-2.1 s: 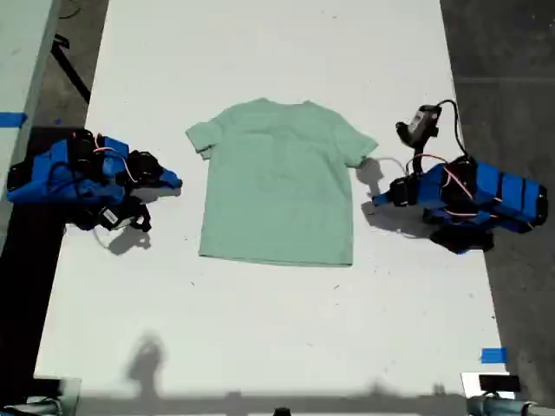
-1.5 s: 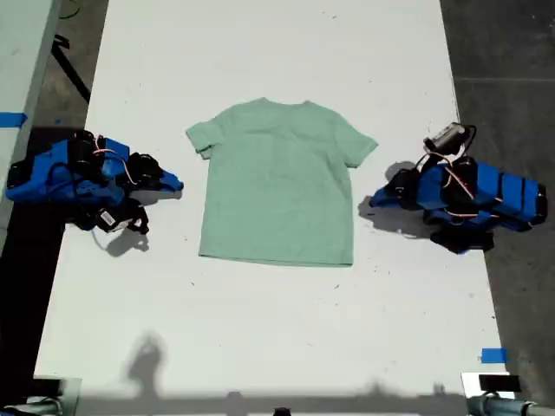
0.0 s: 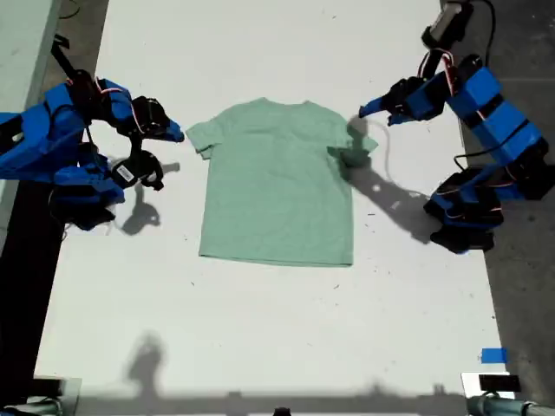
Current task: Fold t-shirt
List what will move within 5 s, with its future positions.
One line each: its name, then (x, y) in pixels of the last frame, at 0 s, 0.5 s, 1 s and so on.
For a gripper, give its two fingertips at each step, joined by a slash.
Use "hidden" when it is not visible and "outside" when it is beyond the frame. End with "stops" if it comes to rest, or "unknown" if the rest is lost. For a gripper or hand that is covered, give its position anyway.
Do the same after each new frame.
robot's left gripper: (180, 139)/(180, 139) (181, 142)/(181, 142) (181, 143)/(182, 142) (182, 142)/(182, 142) (182, 142)/(182, 142) (181, 141)/(182, 141) (181, 140)/(181, 140) (182, 137)/(188, 136) (195, 116)/(214, 115) (203, 120)/(223, 120) (206, 122)/(210, 122)
robot's right gripper: (389, 121)/(369, 113) (386, 140)/(365, 134) (382, 147)/(363, 142) (383, 137)/(382, 137) (363, 119)/(362, 118) (316, 124)/(315, 123) (295, 143)/(285, 142) (345, 103)/(331, 100) (374, 140)/(361, 136) (379, 145)/(367, 142) (381, 146)/(371, 143)

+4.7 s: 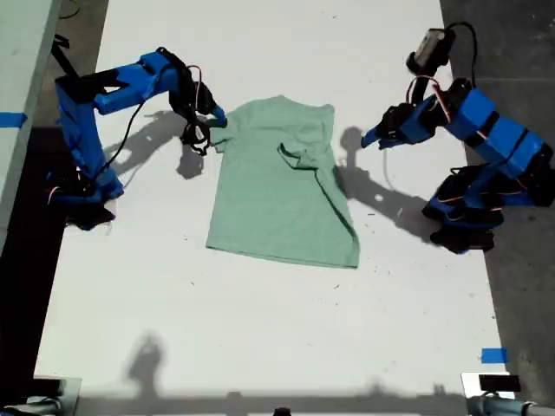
green t-shirt: (280, 181) (269, 175) (266, 173) (268, 174) (269, 175) (270, 175) (270, 175) (270, 175) (271, 175) (277, 177) (272, 176)
robot's left gripper: (204, 125)/(224, 125) (205, 117)/(206, 117) (202, 99)/(203, 99) (254, 103)/(254, 103) (272, 119)/(279, 119) (261, 103)/(277, 108) (224, 129)/(239, 135) (221, 143)/(236, 149) (221, 144)/(235, 150) stops
robot's right gripper: (380, 145)/(369, 142) (383, 147)/(373, 144) (384, 148)/(375, 145) (386, 149)/(377, 146) (389, 156)/(381, 153) (383, 162)/(367, 160) (355, 178)/(337, 185) (342, 191)/(328, 199) (343, 198)/(338, 201) (346, 198)/(346, 198) (311, 195)/(310, 196)

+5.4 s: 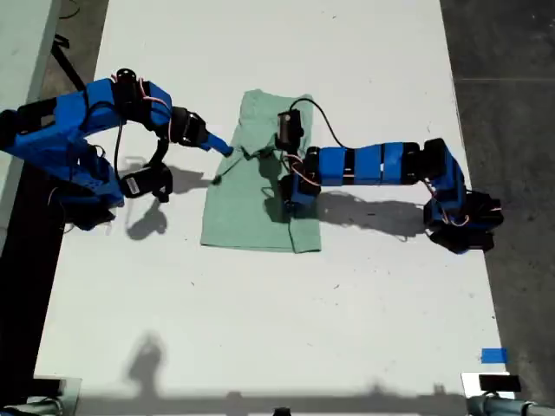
green t-shirt: (268, 175) (266, 175) (265, 175) (265, 175) (264, 175) (259, 175) stops
robot's left gripper: (213, 148)/(227, 153) (210, 150)/(225, 155) (196, 178)/(211, 182) (204, 208)/(219, 213) (202, 209)/(205, 209) (197, 200)/(198, 200) (186, 184)/(186, 184) (227, 202)/(227, 202) (230, 206)/(249, 213) (182, 170)/(204, 175) (175, 205)/(195, 213)
robot's right gripper: (291, 208)/(290, 208) (307, 198)/(283, 203) (337, 178)/(318, 180) (343, 177)/(325, 179) (342, 180)/(325, 181) (344, 181)/(327, 183) (345, 181)/(328, 183) (343, 182)/(327, 183) (347, 183)/(331, 184) (348, 181)/(331, 181) (336, 214)/(321, 216)

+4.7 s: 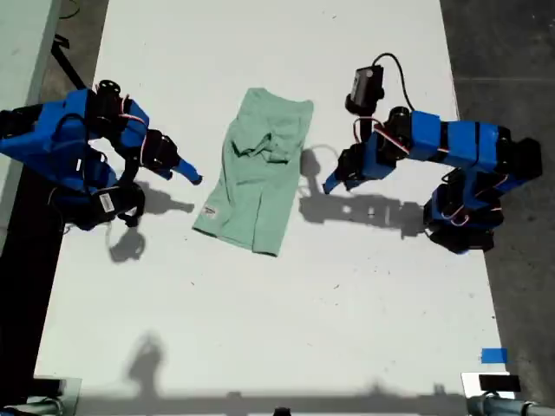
green t-shirt: (257, 172) (257, 172) (257, 172) (256, 172) (255, 172) (254, 198) (255, 196) (259, 177) (262, 167) stops
robot's left gripper: (172, 179)/(193, 185) (181, 212)/(200, 220) (185, 215)/(204, 223) (191, 213)/(210, 221) (202, 214)/(203, 214) (204, 258)/(205, 259) (204, 241)/(204, 242) (221, 166)/(221, 167) (225, 143)/(226, 143) (205, 90)/(228, 89) (175, 121)/(180, 122)
robot's right gripper: (347, 188)/(332, 188) (317, 226)/(301, 228) (292, 234)/(274, 237) (285, 240)/(268, 243) (278, 237)/(277, 237) (289, 274)/(288, 274) (289, 244)/(288, 244) (299, 173)/(298, 173) (303, 149)/(301, 149) (336, 112)/(318, 109) (385, 136)/(372, 132)

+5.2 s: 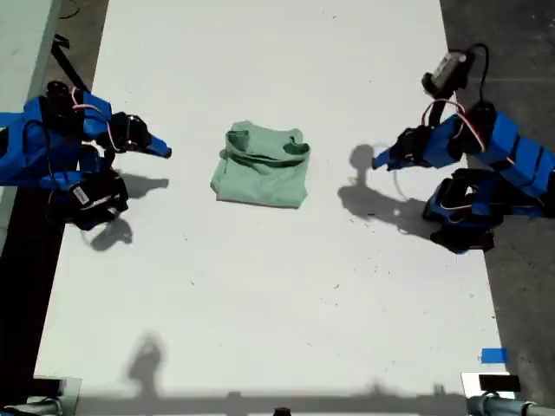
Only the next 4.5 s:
robot's left gripper: (166, 153)/(167, 153) (174, 194)/(174, 194) (175, 196)/(175, 196) (175, 196)/(175, 196) (175, 196)/(175, 196) (175, 196)/(175, 196) (175, 195)/(175, 195) (176, 201)/(181, 199) (176, 202)/(182, 201) (174, 212)/(179, 212)
robot's right gripper: (387, 165)/(378, 162) (381, 205)/(381, 205) (343, 185)/(343, 185) (271, 175)/(271, 175) (263, 179)/(263, 179) (274, 154)/(274, 154) (301, 109)/(301, 109) (341, 132)/(341, 132) (376, 209)/(376, 209) (375, 213)/(371, 212)

